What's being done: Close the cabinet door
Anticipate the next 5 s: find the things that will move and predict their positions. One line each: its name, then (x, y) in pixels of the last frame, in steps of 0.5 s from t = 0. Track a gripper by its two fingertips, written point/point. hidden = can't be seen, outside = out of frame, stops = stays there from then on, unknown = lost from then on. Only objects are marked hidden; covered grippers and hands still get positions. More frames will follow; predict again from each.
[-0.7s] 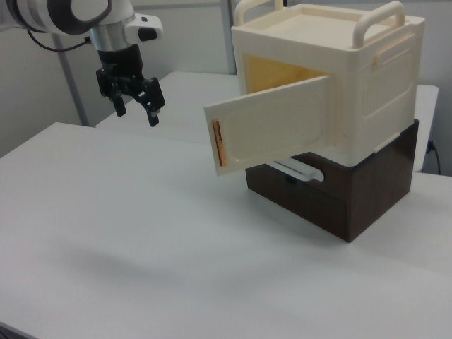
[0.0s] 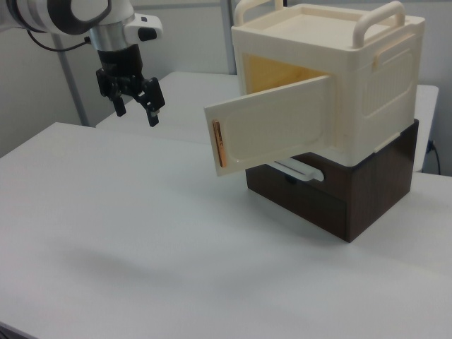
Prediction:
cream cabinet door with orange handle: (270, 124) (270, 124) (270, 124) (270, 124) (271, 121) (279, 111) (287, 100) stops
gripper: (155, 125)/(125, 116) (165, 122)/(131, 118) (166, 123)/(166, 123) (201, 130)/(201, 130) (254, 129)/(253, 129) (273, 109)/(272, 109) (287, 91)/(287, 90) (291, 91)/(291, 91) (251, 114)/(250, 114) (187, 127)/(172, 119) (147, 123)/(117, 113)

